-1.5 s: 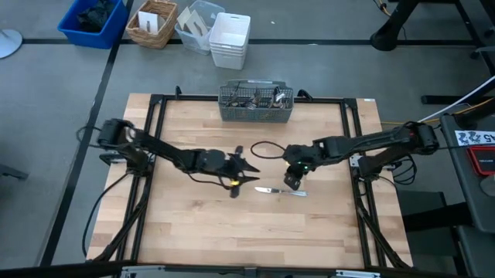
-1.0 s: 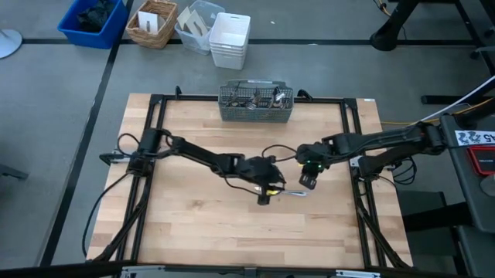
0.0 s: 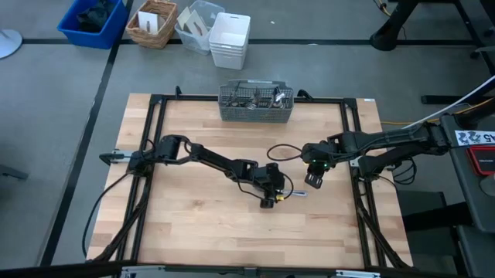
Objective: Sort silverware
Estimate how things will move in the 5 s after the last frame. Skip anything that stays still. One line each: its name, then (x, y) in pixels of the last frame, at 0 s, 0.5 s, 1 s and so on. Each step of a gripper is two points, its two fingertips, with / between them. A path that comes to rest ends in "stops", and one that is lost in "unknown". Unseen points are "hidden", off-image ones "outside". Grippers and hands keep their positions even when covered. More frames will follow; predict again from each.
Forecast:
silver table knife: (282, 192) (269, 188) (256, 185) (248, 184) (246, 182) (246, 181) (246, 179) (246, 177) (244, 175) stops
robot's left gripper: (282, 189)/(281, 193) (274, 190)/(274, 193) (254, 183)/(253, 185) (244, 182)/(244, 184) (245, 182)/(245, 183) (246, 181)/(246, 181) (247, 177)/(247, 178) (244, 177)/(244, 177) (241, 174)/(241, 174) (236, 170)/(236, 170) (240, 171)/(240, 174)
robot's right gripper: (308, 173)/(310, 169) (308, 173)/(310, 169) (308, 173)/(310, 169) (308, 173)/(310, 169) (308, 172)/(310, 168) (305, 171)/(307, 166) (305, 171)/(306, 166) (295, 173)/(297, 169) (282, 177)/(283, 172) (271, 183)/(271, 177) (263, 186)/(263, 177)

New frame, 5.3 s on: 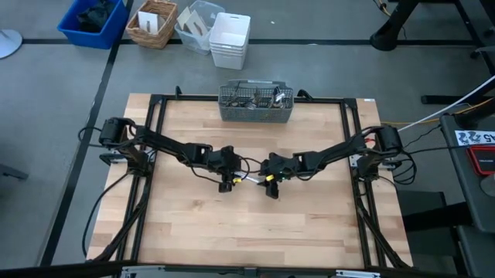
silver table knife: (241, 175) (242, 175) (243, 175) (245, 175) (246, 175) (246, 175) (244, 175) (237, 168) (229, 144) (227, 117) (227, 109)
robot's left gripper: (241, 172)/(240, 177) (238, 176)/(237, 182) (229, 178)/(228, 183) (227, 183)/(227, 188) (225, 183)/(225, 188) (216, 183)/(216, 188) (210, 179)/(211, 184) (211, 176)/(212, 181) (205, 169)/(207, 174) (206, 150)/(209, 155) (198, 117)/(202, 120)
robot's right gripper: (258, 184)/(259, 175) (247, 181)/(249, 172) (247, 179)/(249, 171) (251, 178)/(251, 174) (249, 177)/(249, 175) (249, 177)/(249, 175) (245, 176)/(245, 174) (237, 171)/(237, 169) (231, 145)/(231, 143) (229, 117)/(230, 114) (232, 110)/(233, 108)

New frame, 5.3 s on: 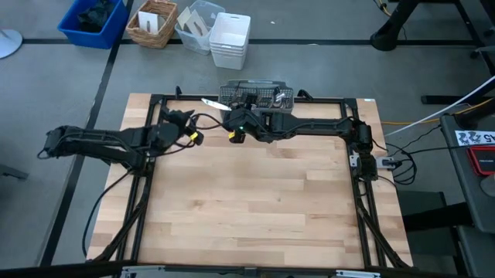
silver table knife: (227, 108) (227, 108) (227, 108) (227, 108) (226, 109) (225, 110) (225, 109) (224, 108) (224, 104) (222, 97) (221, 90)
robot's left gripper: (194, 110)/(199, 114) (193, 121)/(195, 124) (192, 116)/(195, 118) (197, 110)/(200, 112) (204, 108)/(206, 110) (211, 105)/(214, 107) (215, 106)/(216, 107) (215, 106)/(215, 106) (204, 97)/(204, 97) (197, 90)/(197, 90) (208, 83)/(208, 83)
robot's right gripper: (233, 110)/(233, 108) (233, 110)/(233, 108) (232, 111)/(233, 108) (232, 111)/(233, 108) (232, 111)/(232, 108) (230, 112)/(231, 110) (230, 112)/(231, 110) (230, 113)/(231, 110) (247, 106)/(248, 103) (278, 105)/(280, 102) (301, 103)/(302, 100)

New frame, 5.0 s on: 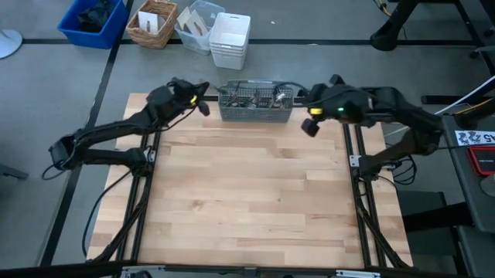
silver table knife: (221, 90) (225, 92) (229, 94) (232, 97) stops
robot's left gripper: (208, 83)/(208, 83) (222, 85)/(222, 85) (228, 91)/(228, 91) (225, 89)/(229, 92) (199, 92)/(203, 96) (192, 121)/(194, 126) (185, 132)/(186, 137) (193, 143)/(193, 148) (196, 140)/(197, 145) stops
robot's right gripper: (301, 103)/(302, 100) (311, 111)/(313, 109) (308, 133)/(309, 132) (311, 138)/(311, 136) (313, 140)/(314, 138) (316, 138)/(317, 137) (317, 140)/(318, 139) (314, 142)/(315, 141) stops

